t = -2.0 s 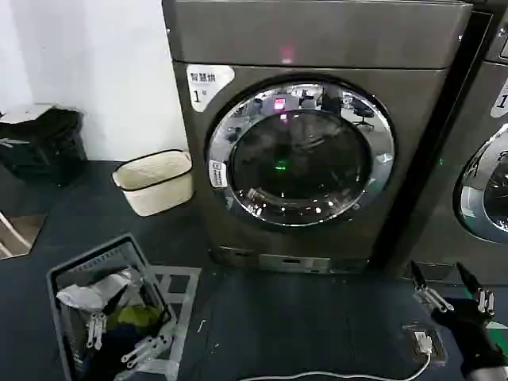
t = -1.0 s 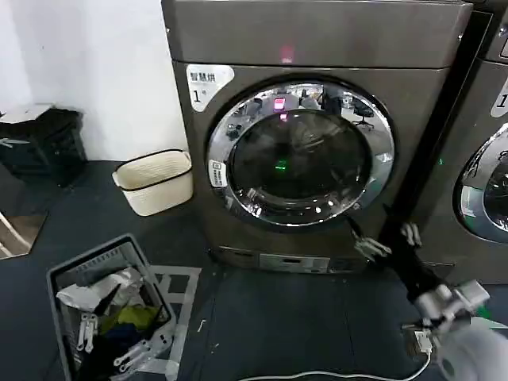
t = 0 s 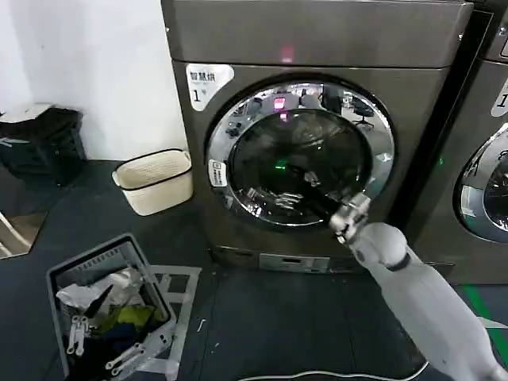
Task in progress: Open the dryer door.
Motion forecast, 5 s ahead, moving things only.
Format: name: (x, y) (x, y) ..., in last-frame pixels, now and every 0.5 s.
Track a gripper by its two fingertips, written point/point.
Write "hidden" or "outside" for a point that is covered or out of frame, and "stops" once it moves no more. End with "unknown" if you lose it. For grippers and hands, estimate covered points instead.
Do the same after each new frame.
round chrome-rimmed glass dryer door: (300, 153) (300, 153) (300, 153) (299, 154) (298, 156) (296, 160) (293, 168) (295, 178) (304, 186) (313, 192) (327, 206)
left gripper: (112, 284)/(155, 311) (111, 283)/(153, 310) (110, 282)/(152, 308) (111, 281)/(152, 307) (111, 280)/(152, 307) (114, 271)/(153, 298) (122, 252)/(158, 277) (133, 225)/(162, 252) (158, 204)/(185, 233) (206, 201)/(232, 236) (261, 198)/(281, 237)
right gripper: (259, 189)/(287, 164) (229, 187)/(256, 161) (210, 188)/(238, 160) (206, 192)/(231, 163) (201, 196)/(224, 166) (200, 205)/(221, 173) (204, 221)/(223, 185) (211, 253)/(229, 203) (242, 268)/(249, 216) (286, 240)/(299, 203) (367, 256)/(389, 220)

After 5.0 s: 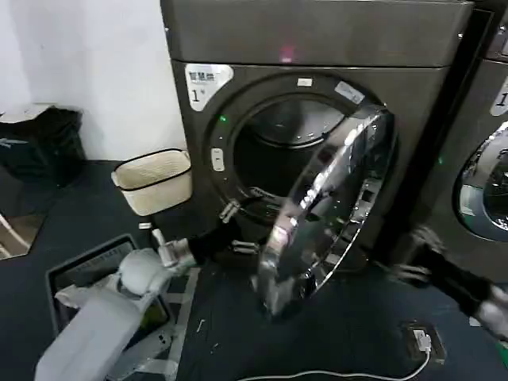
round chrome-rimmed glass dryer door: (327, 206) (378, 230) (417, 241) (451, 243) (474, 235) (480, 229) (478, 225) (480, 225) stops
left gripper: (261, 198)/(281, 237) (300, 204)/(315, 243) (342, 211)/(356, 249) (382, 216)/(399, 252) (408, 217)/(429, 254) (413, 218)/(438, 257) (416, 223)/(446, 265) (268, 225)/(292, 261) (159, 240)/(185, 258) (136, 252)/(145, 269) (113, 263)/(105, 280)

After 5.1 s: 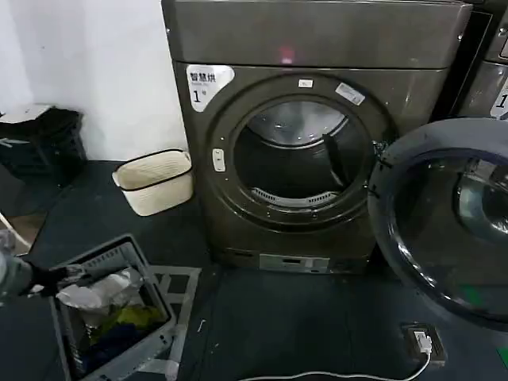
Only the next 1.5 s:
left gripper: (109, 265)/(97, 282) (104, 268)/(91, 286) (102, 272)/(90, 289) (102, 274)/(90, 291)

